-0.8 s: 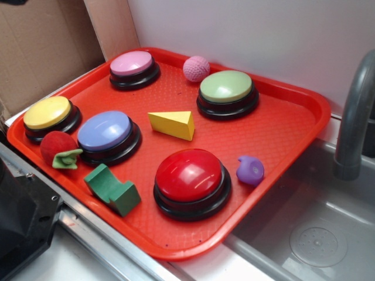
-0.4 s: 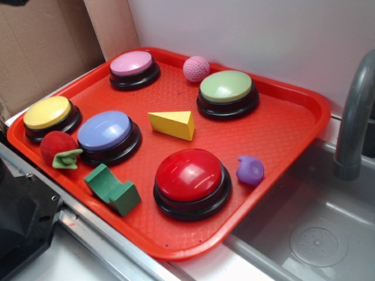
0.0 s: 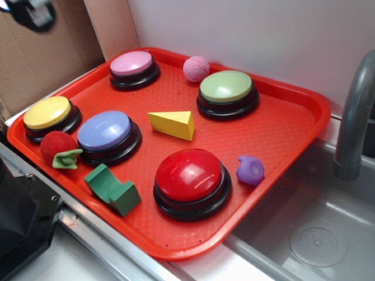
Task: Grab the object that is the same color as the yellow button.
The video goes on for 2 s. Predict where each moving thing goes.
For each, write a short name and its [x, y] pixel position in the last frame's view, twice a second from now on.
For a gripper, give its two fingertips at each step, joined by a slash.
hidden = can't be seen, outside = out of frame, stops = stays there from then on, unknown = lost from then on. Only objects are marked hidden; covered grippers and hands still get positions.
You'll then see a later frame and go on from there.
robot's right gripper: [16, 14]/[43, 30] [104, 55]/[110, 84] [155, 103]/[153, 131] [177, 116]/[175, 144] [177, 126]/[175, 141]

